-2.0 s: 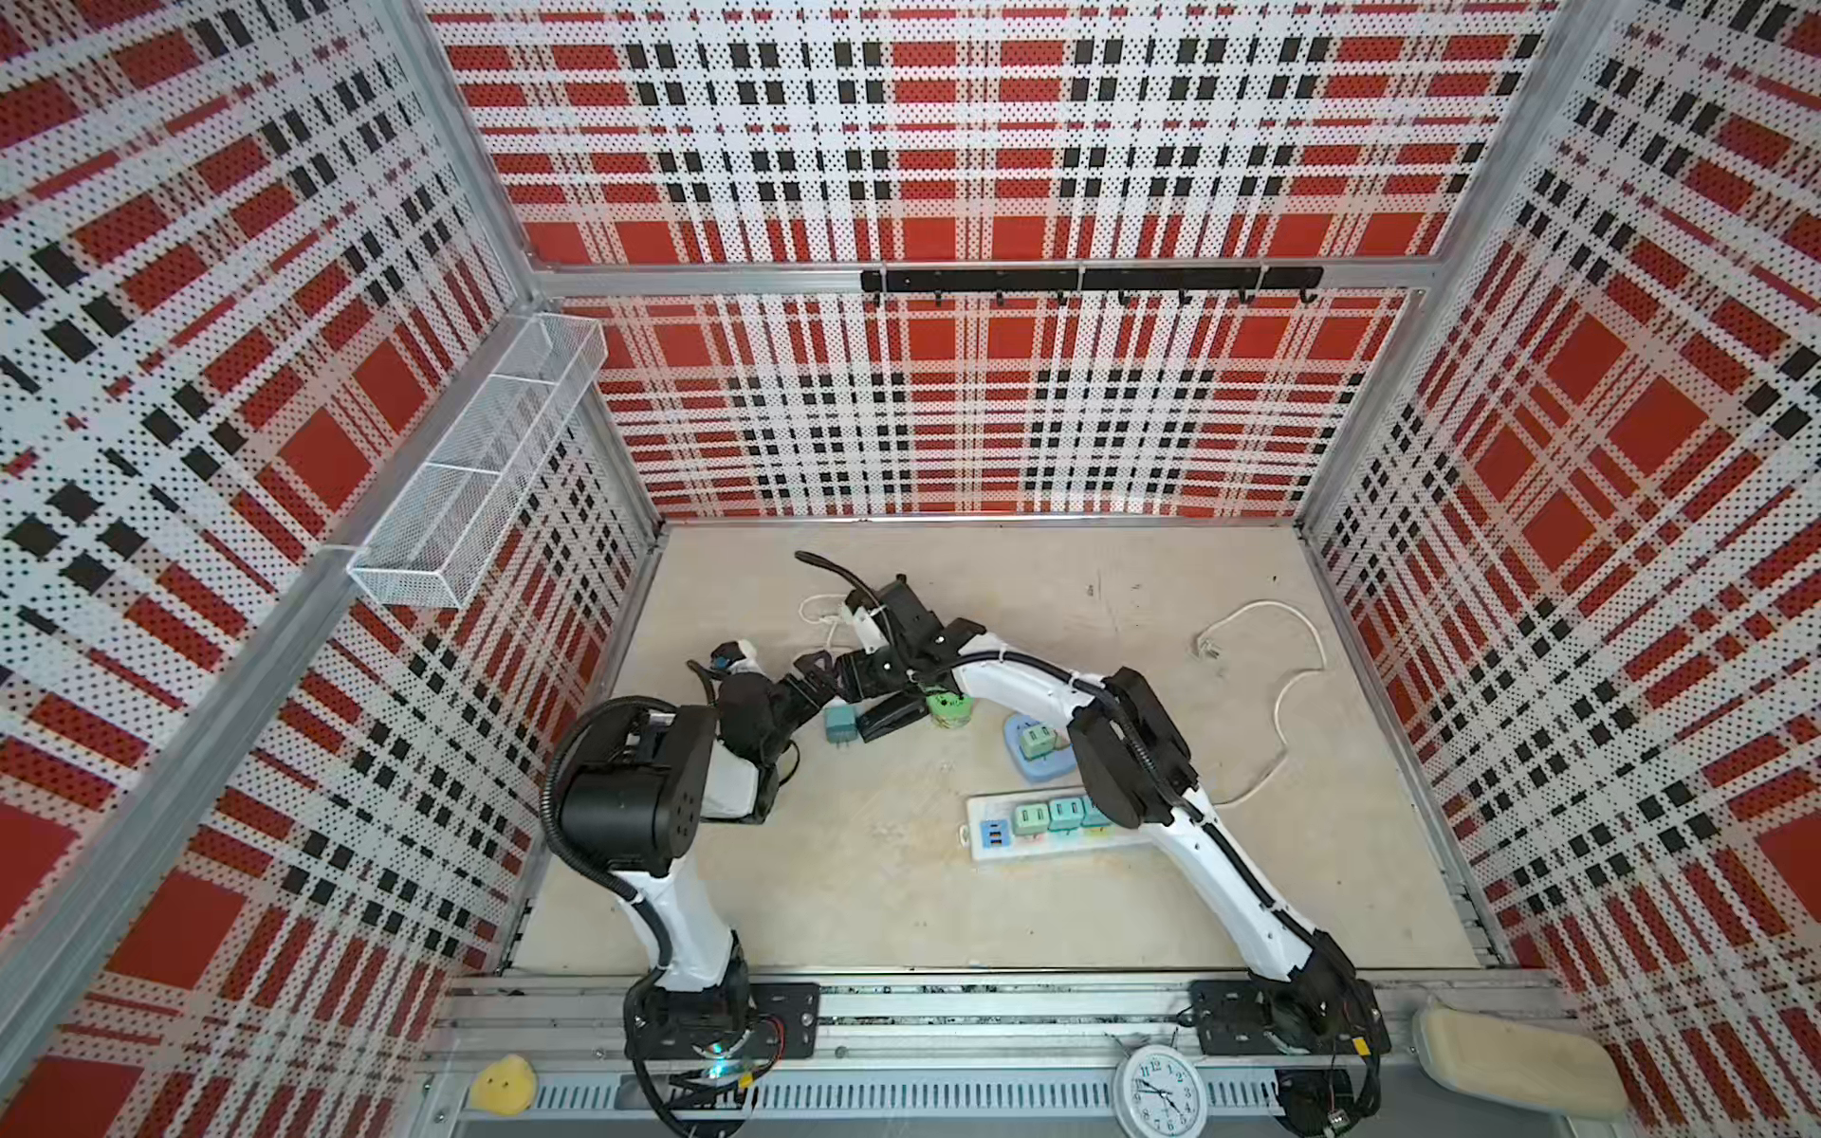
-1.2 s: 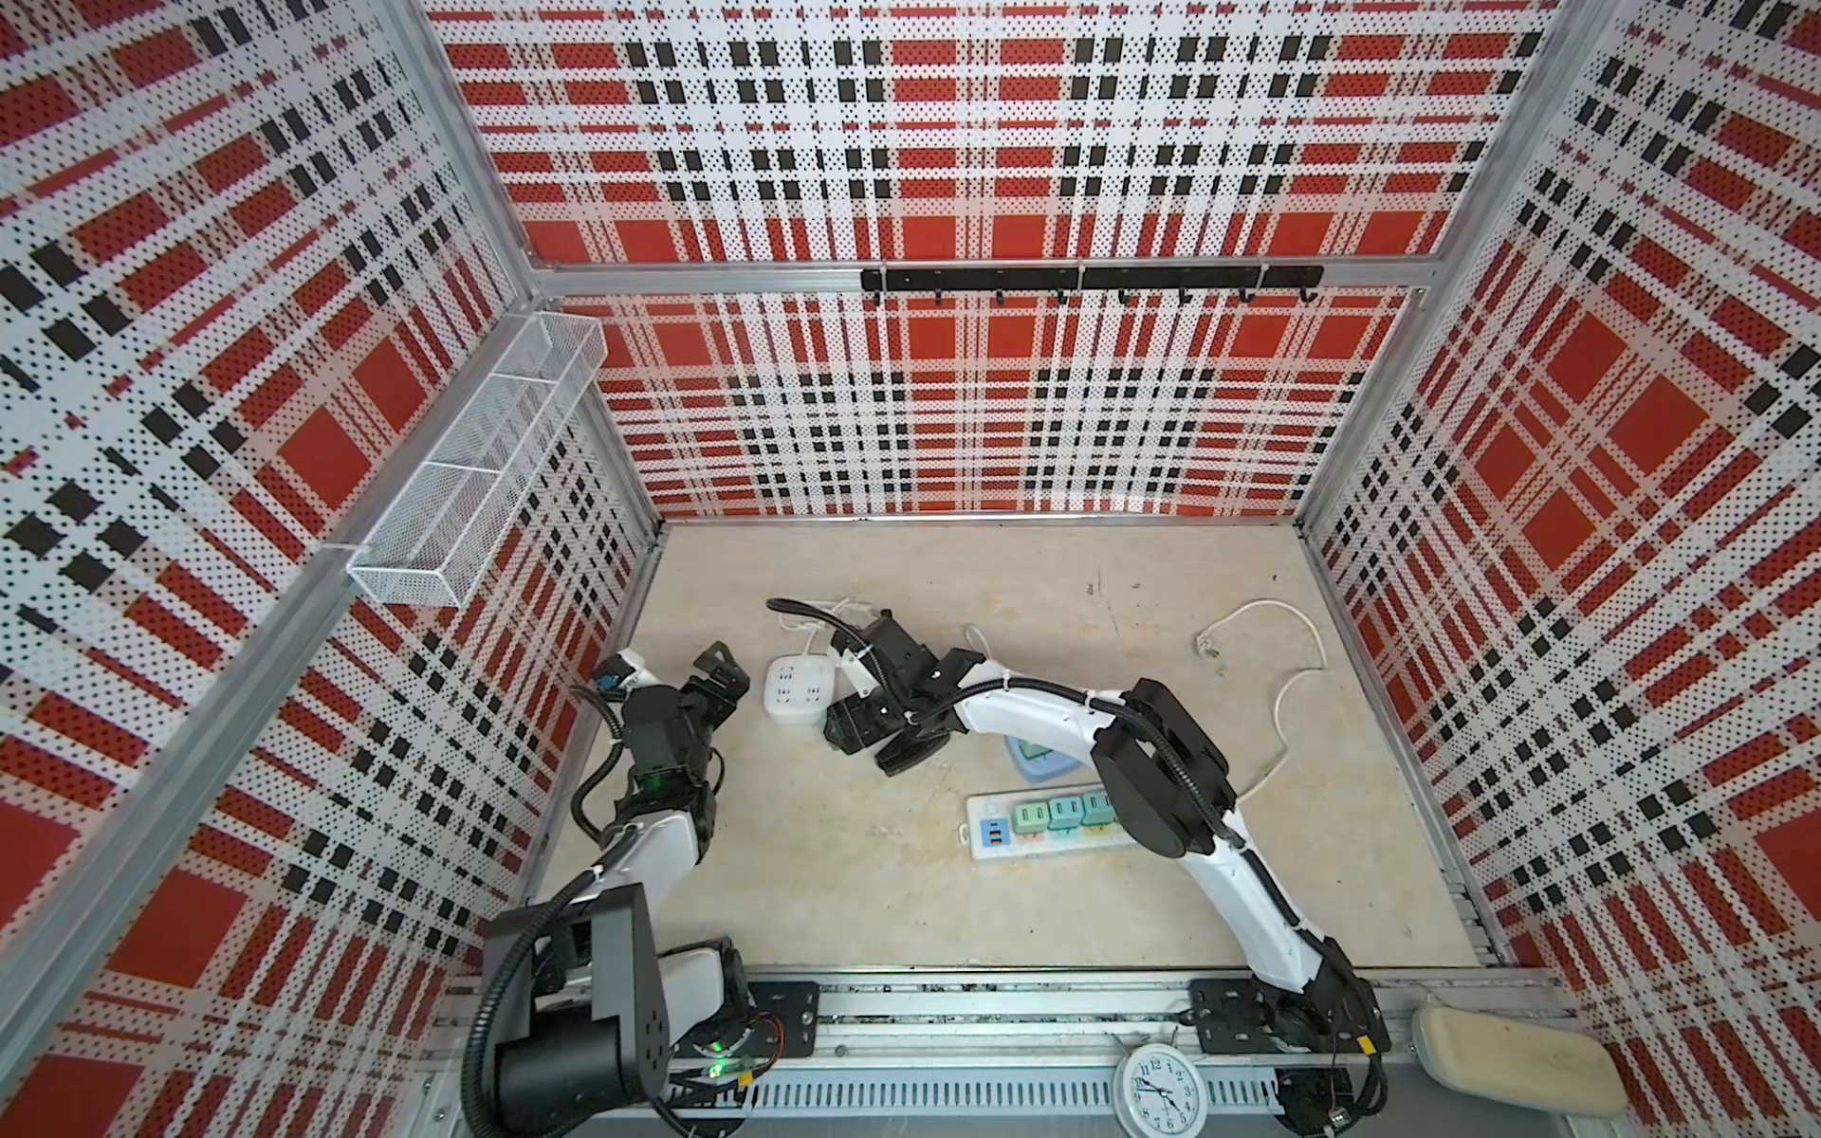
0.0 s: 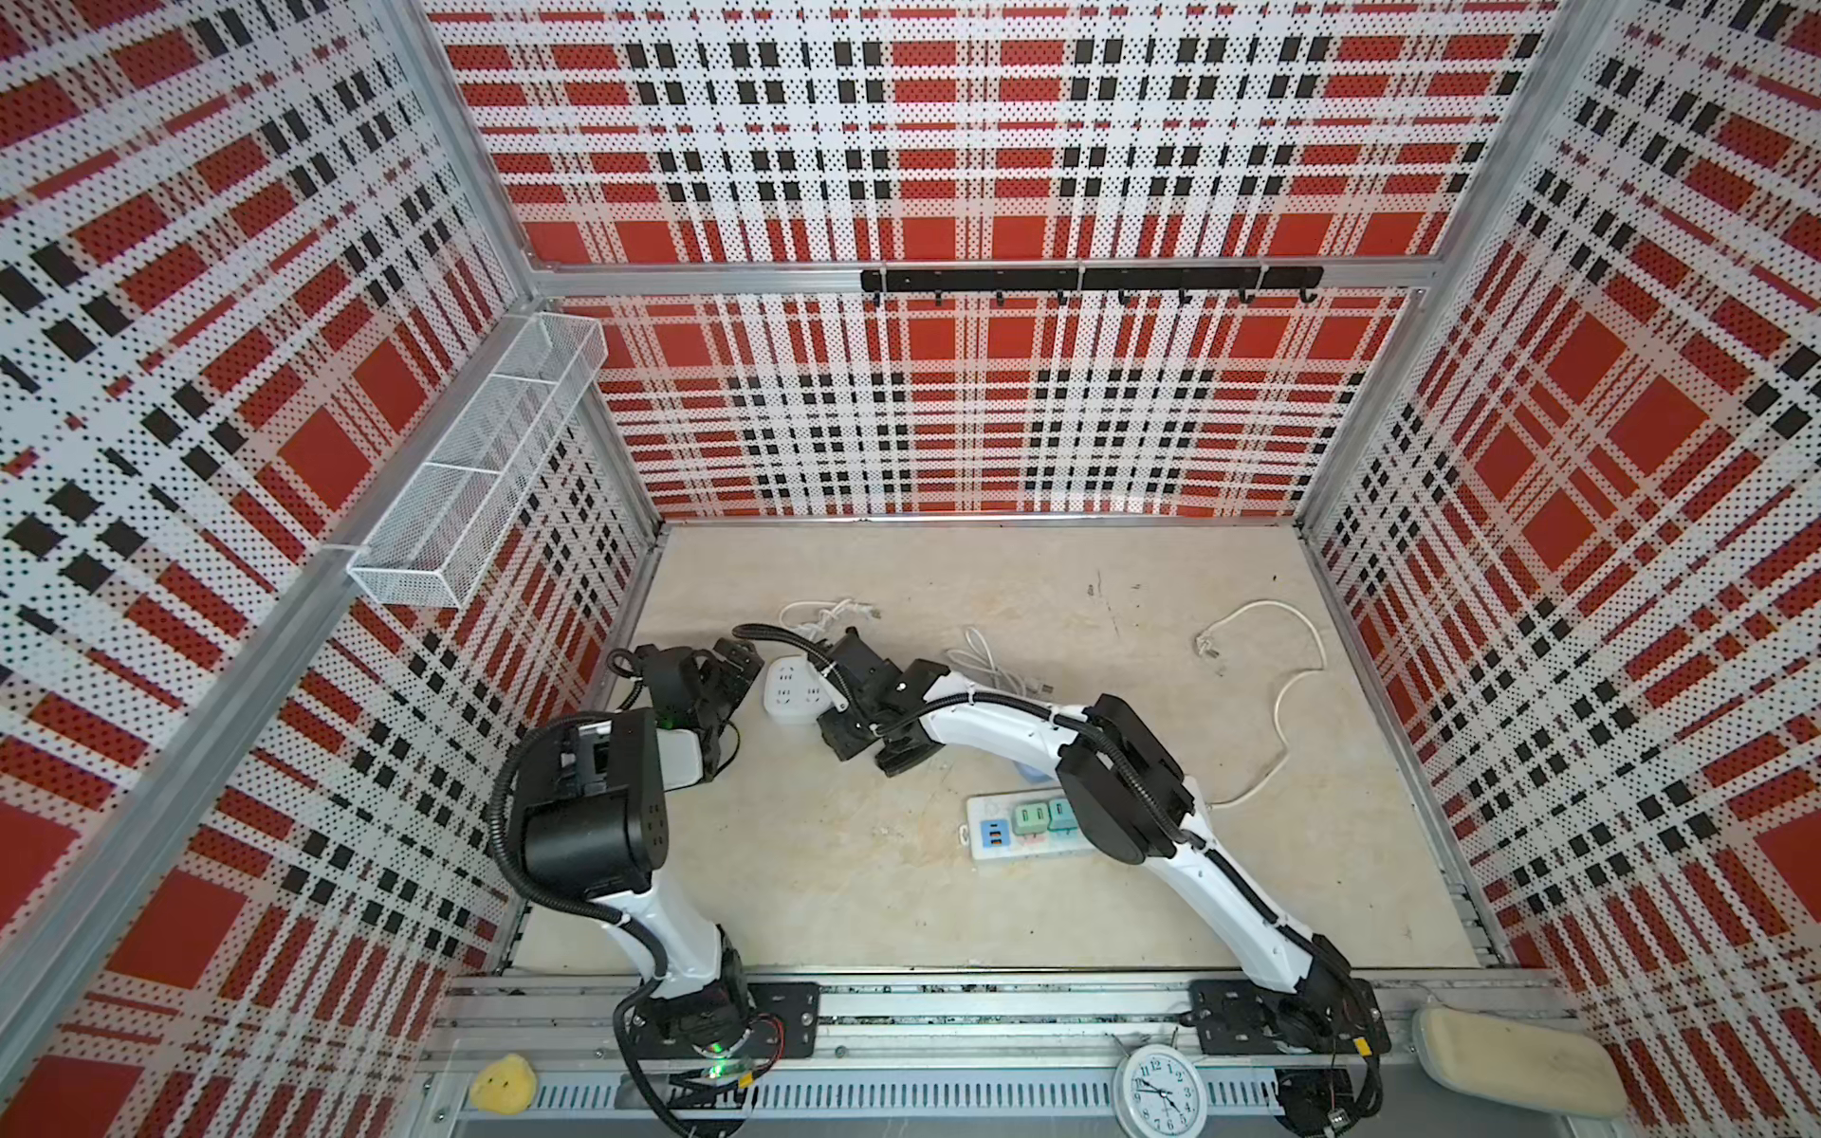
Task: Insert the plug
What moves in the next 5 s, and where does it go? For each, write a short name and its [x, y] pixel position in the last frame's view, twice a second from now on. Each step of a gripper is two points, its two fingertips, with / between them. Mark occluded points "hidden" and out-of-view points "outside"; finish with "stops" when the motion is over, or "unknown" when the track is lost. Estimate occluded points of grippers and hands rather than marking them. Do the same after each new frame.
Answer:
white square socket: [794, 688] [802, 686] [845, 680] [888, 675] stops
robot's left gripper: [719, 697]/[748, 648] [765, 668]/[798, 627] [812, 665]/[852, 633] [848, 672]/[892, 644] [830, 637]/[880, 630] [902, 678]/[937, 688] [934, 684]/[944, 688] [905, 671]/[919, 674] [875, 682]/[890, 684] [879, 657]/[894, 659] [905, 631]/[919, 635]
robot's right gripper: [827, 736]/[852, 720] [851, 739]/[873, 724] [894, 690]/[919, 676] [942, 686]/[967, 673] [931, 696]/[952, 677] [925, 718]/[943, 691] [919, 715]/[937, 686] [930, 730]/[977, 665] [1016, 703]/[1074, 657] [1034, 703]/[1093, 660] [1042, 709]/[1101, 666]

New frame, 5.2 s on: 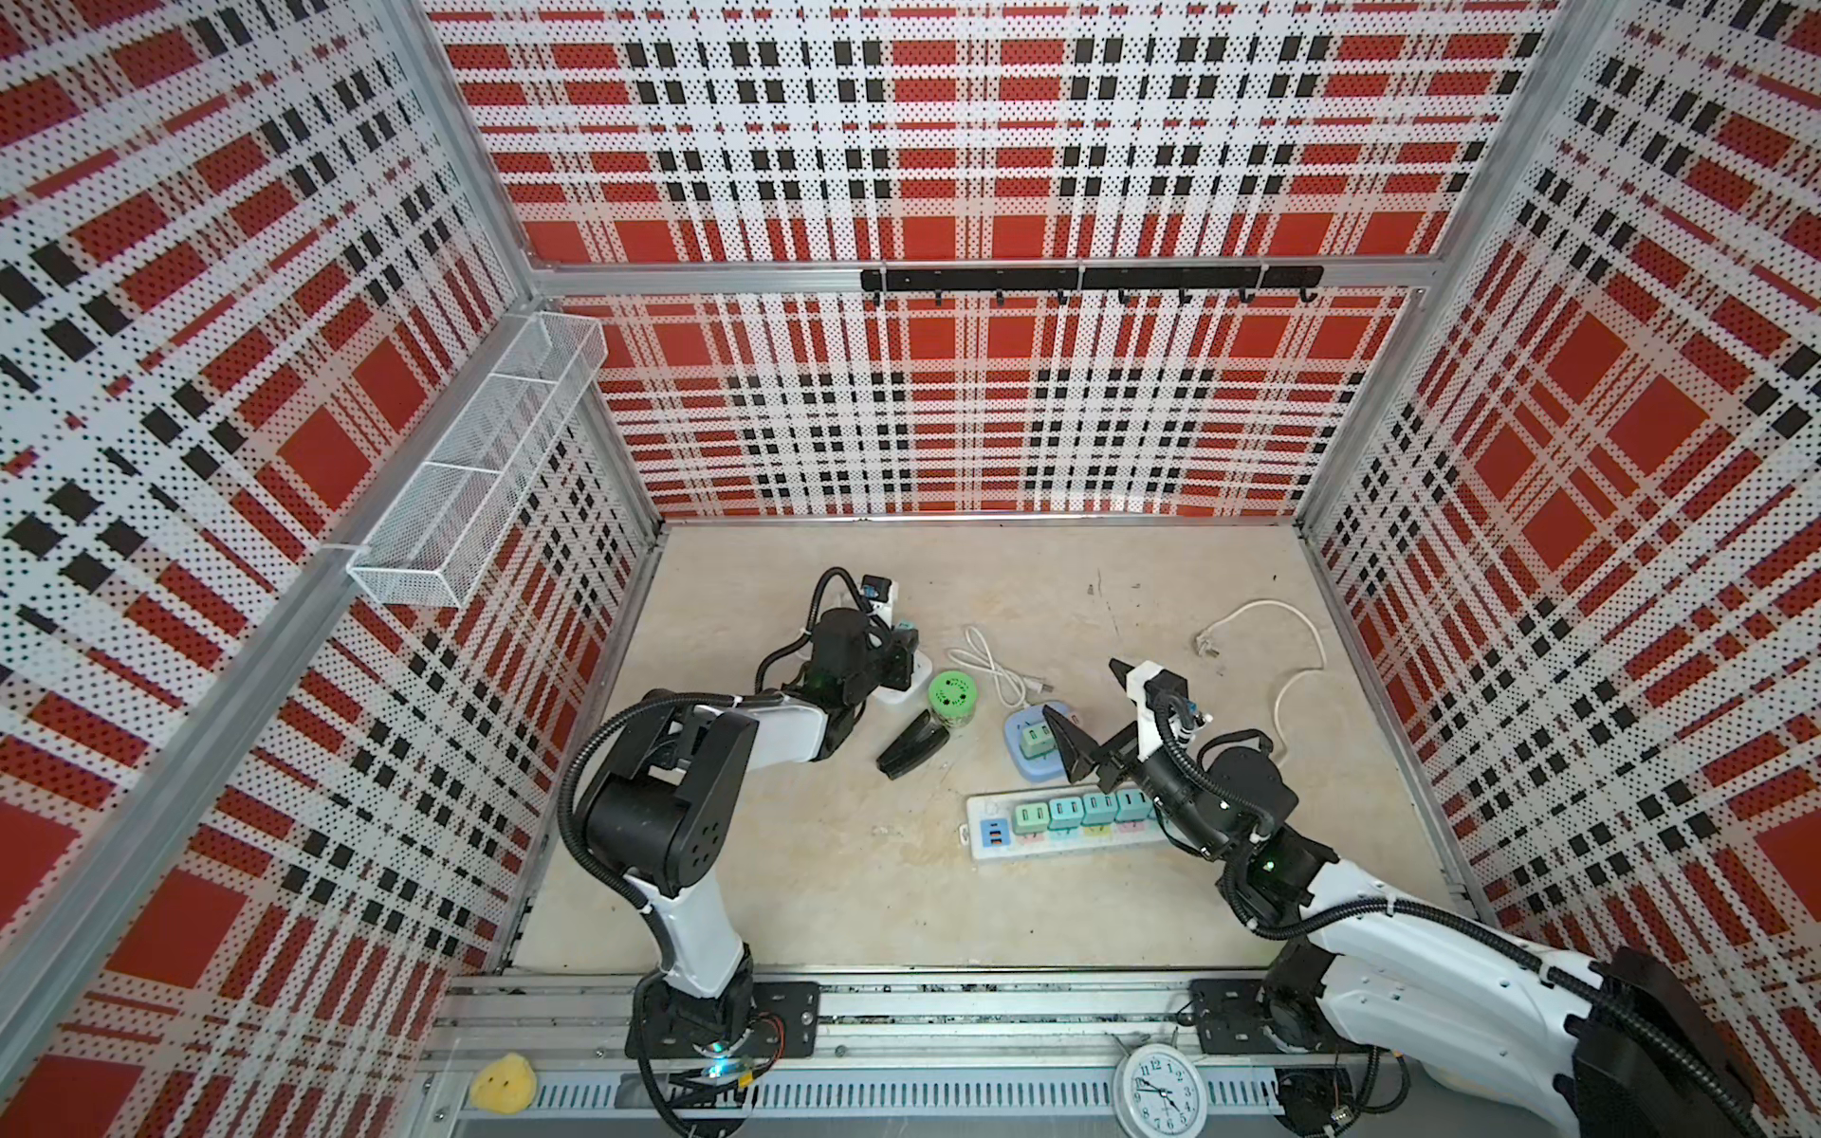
robot's right gripper: [1046, 709]/[1106, 666] [1057, 721]/[1116, 677] [1073, 728]/[1133, 684] [1077, 734]/[1136, 690] [1085, 739]/[1143, 693] [1089, 742]/[1146, 696] [1112, 757]/[1168, 707] [1135, 774]/[1189, 720] [1131, 780]/[1182, 725] [1126, 783]/[1176, 728] [1125, 791]/[1170, 734]

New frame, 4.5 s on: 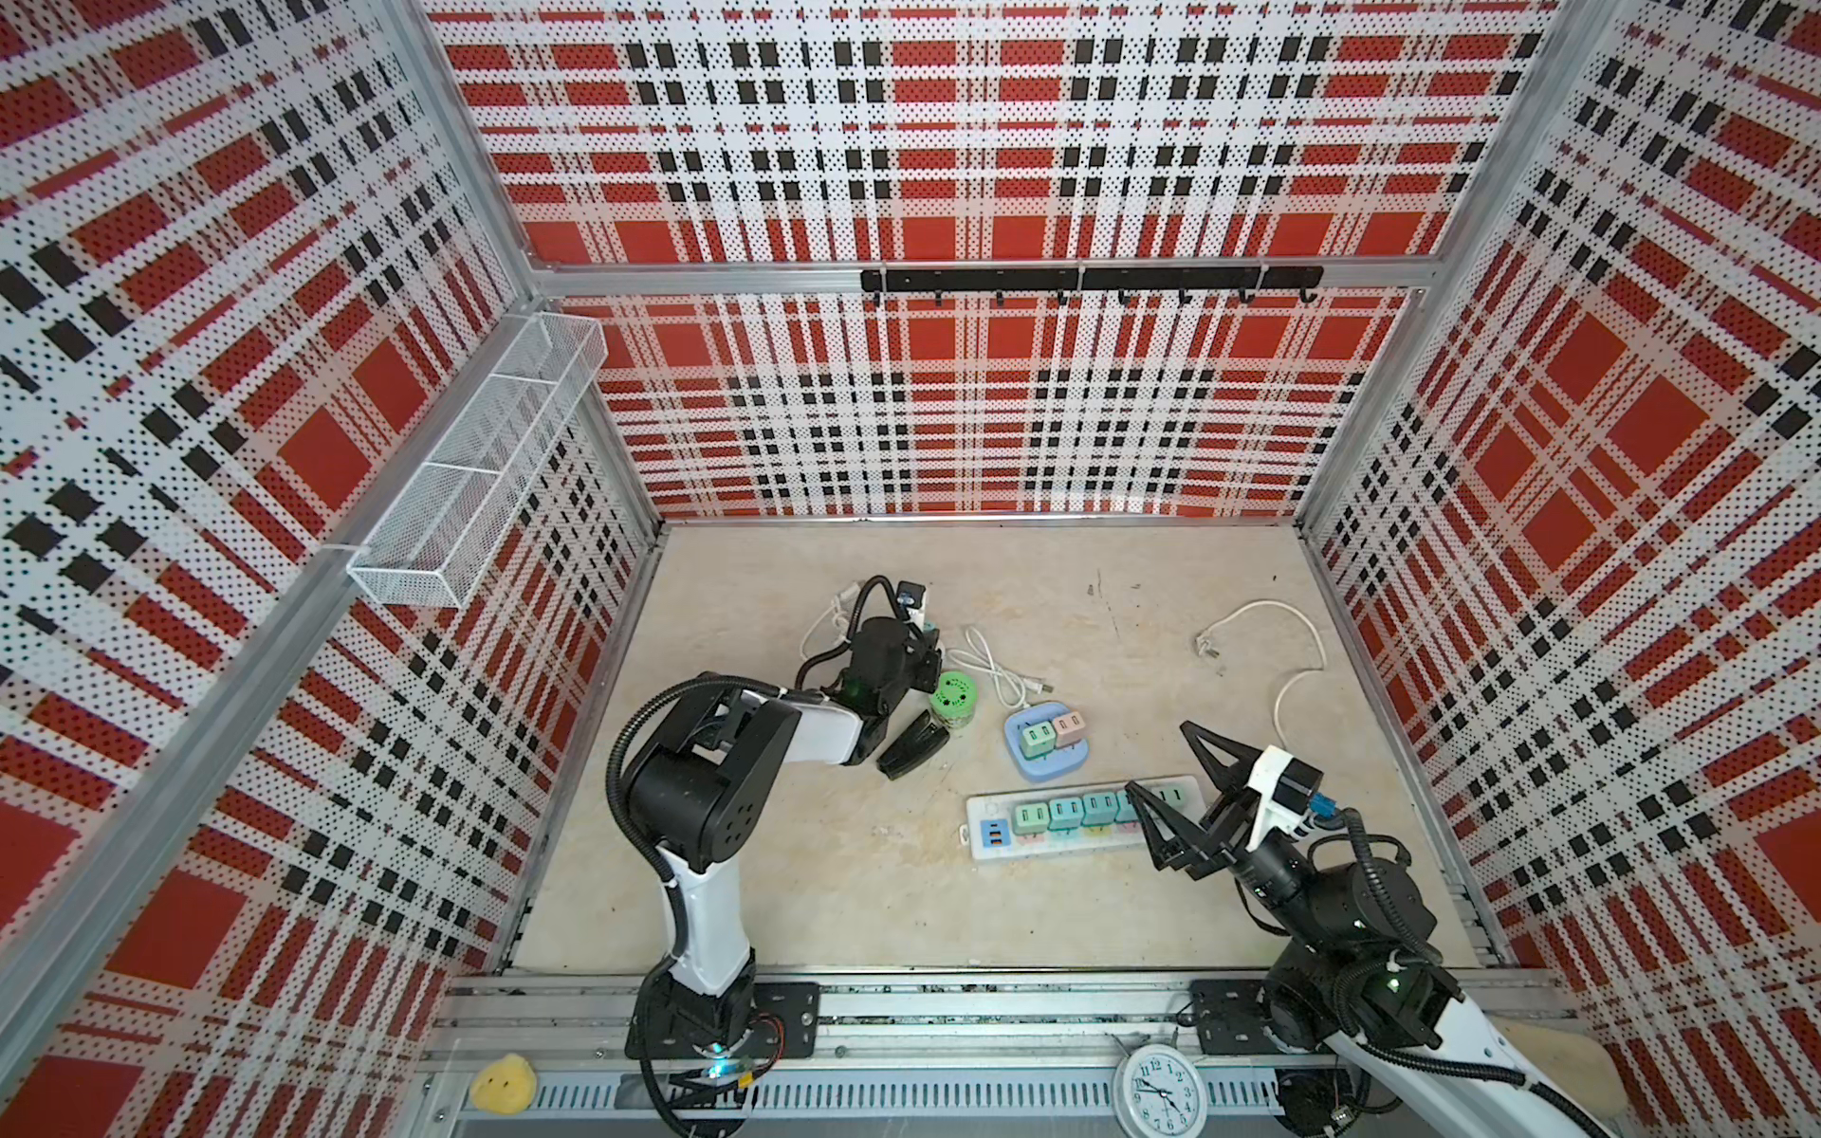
robot's left gripper: [921, 630]/[936, 634] [917, 620]/[932, 623] [918, 621]/[933, 624] [914, 627]/[929, 630] [911, 633]/[926, 636] [887, 646]/[902, 650] [895, 655]/[910, 660] [899, 647]/[913, 652] [901, 646]/[916, 651] [916, 652]/[930, 656] [919, 658]/[934, 661]

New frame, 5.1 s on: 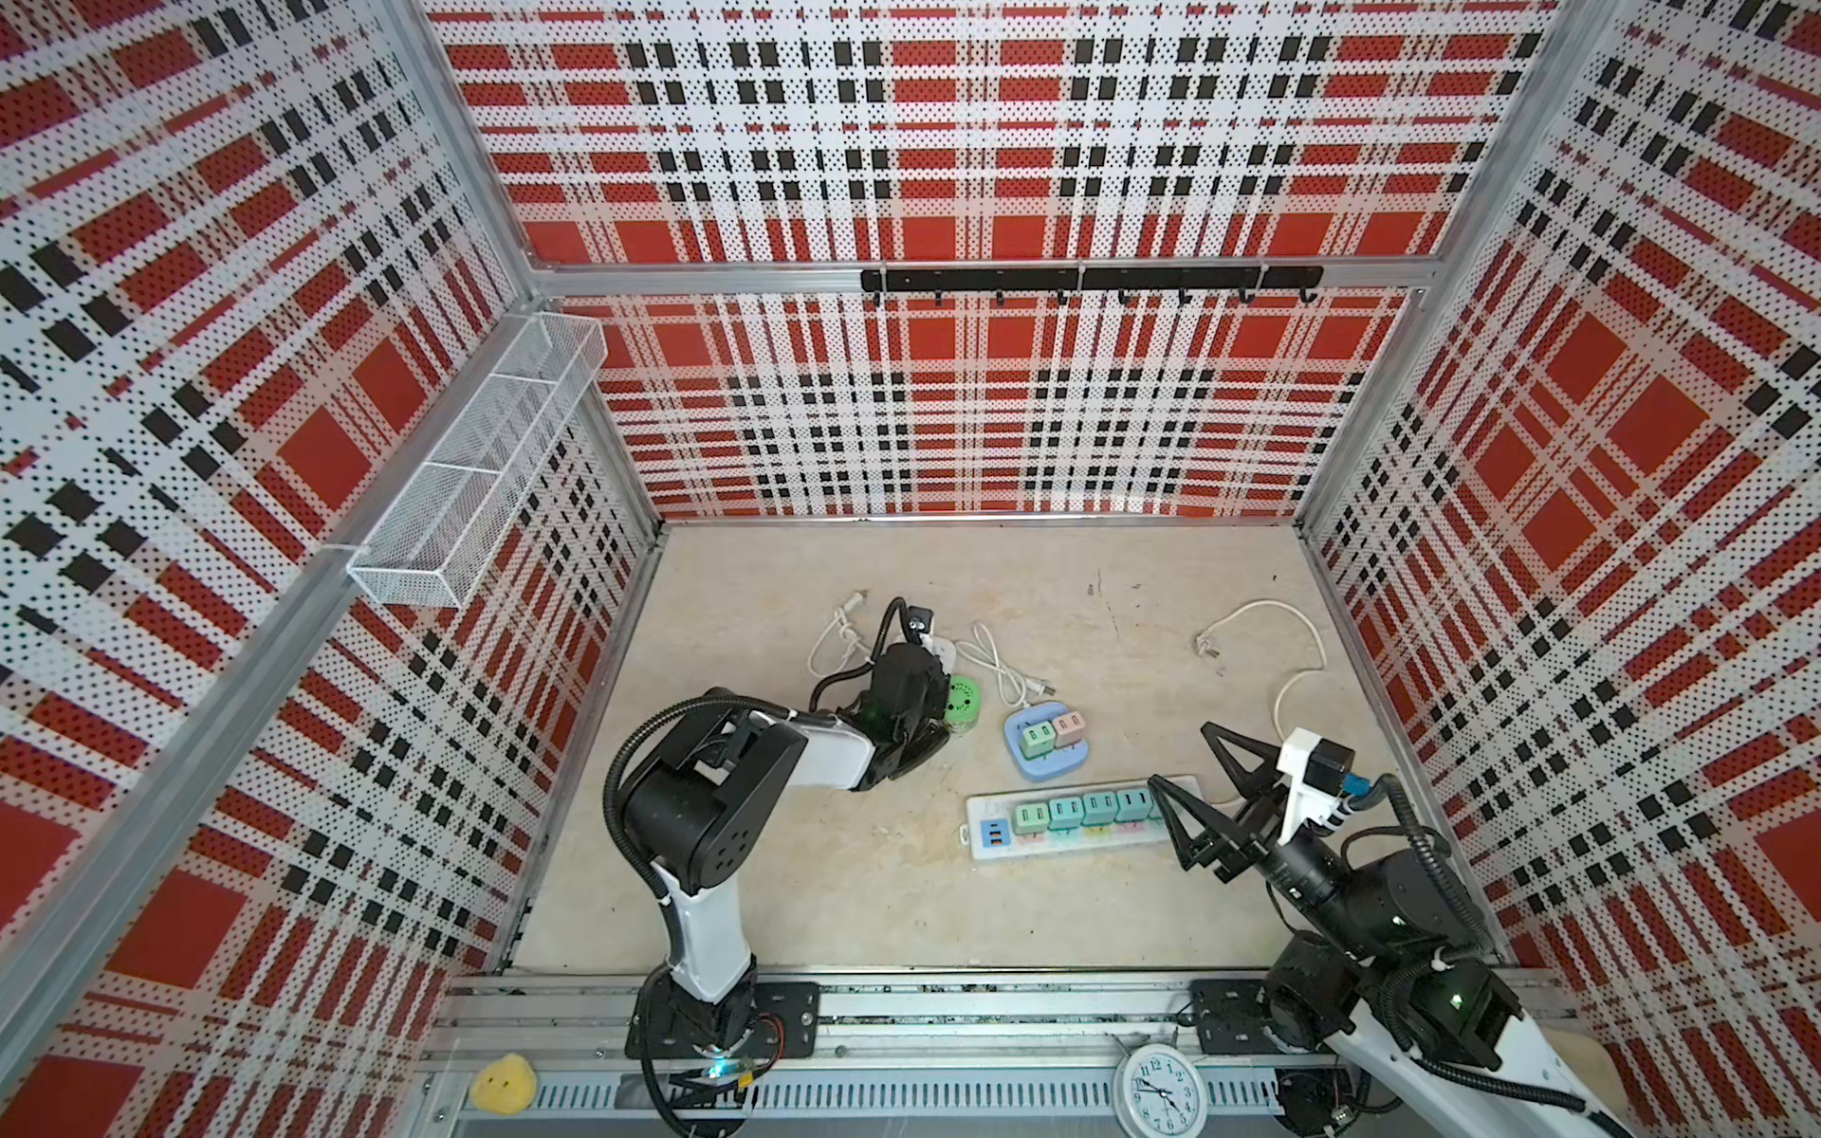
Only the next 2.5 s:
robot's left gripper: [922, 662]/[937, 666] [895, 668]/[954, 678] [809, 615]/[879, 620] [752, 653]/[821, 656] [737, 678]/[803, 679] [748, 651]/[814, 655]
robot's right gripper: [1149, 778]/[1197, 730] [1144, 702]/[1215, 692] [1255, 651]/[1335, 678] [1233, 678]/[1308, 692] [1196, 671]/[1267, 675] [1195, 667]/[1266, 671]

